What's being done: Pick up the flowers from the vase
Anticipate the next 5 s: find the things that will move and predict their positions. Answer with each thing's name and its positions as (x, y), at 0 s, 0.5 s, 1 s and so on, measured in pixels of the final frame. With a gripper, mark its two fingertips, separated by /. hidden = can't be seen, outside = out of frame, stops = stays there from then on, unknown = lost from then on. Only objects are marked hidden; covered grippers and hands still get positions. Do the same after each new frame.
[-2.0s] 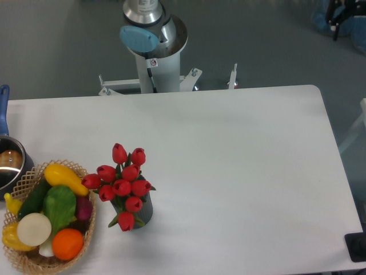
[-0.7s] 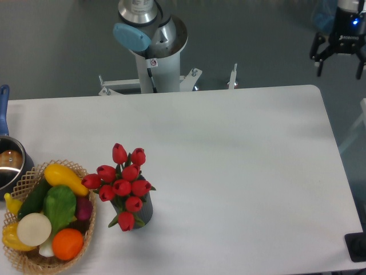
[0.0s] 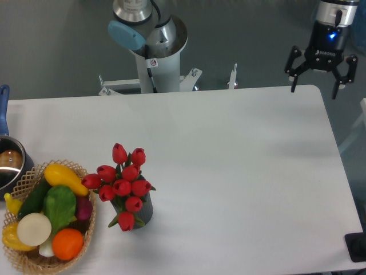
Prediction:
gripper: (331, 98)/(294, 92) (296, 102)/(257, 93) (250, 121)/(215, 105) (220, 136)/(188, 116) (193, 151)/(166, 128) (183, 165)/(157, 141) (171, 177)/(146, 151) (160, 182)/(135, 155) (152, 188)/(128, 161) (145, 188)/(122, 161) (139, 190)/(116, 162)

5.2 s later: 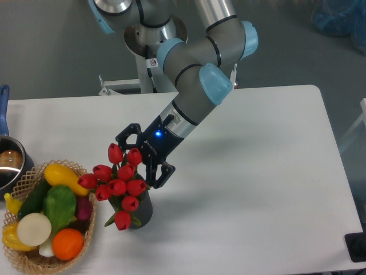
red tulip bouquet: (118, 186) (119, 187) (121, 188) (121, 188) (119, 188) (115, 187) (115, 189) (114, 187) (116, 180) (123, 165) (122, 152)
gripper: (136, 190)/(114, 162) (137, 190)/(115, 162) (144, 198)/(121, 169) (143, 200)/(121, 171) (137, 197)/(120, 174) (133, 194)/(121, 178) (128, 191)/(122, 183) (129, 190)/(123, 182) (128, 184)/(121, 176) (139, 170)/(132, 162) (134, 162)/(126, 154)

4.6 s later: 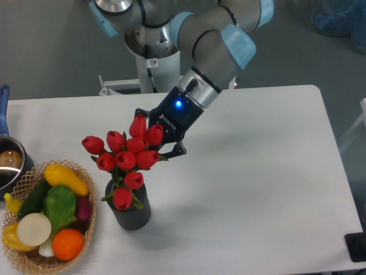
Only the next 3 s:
red tulip bouquet: (125, 162) (121, 150) (116, 135) (116, 117) (142, 100) (210, 88) (253, 85)
gripper: (138, 167)/(131, 160) (133, 159)/(125, 151) (127, 150)/(119, 141) (123, 138)/(114, 129) (143, 116)/(133, 108) (213, 107)/(202, 101) (253, 103)/(240, 98)

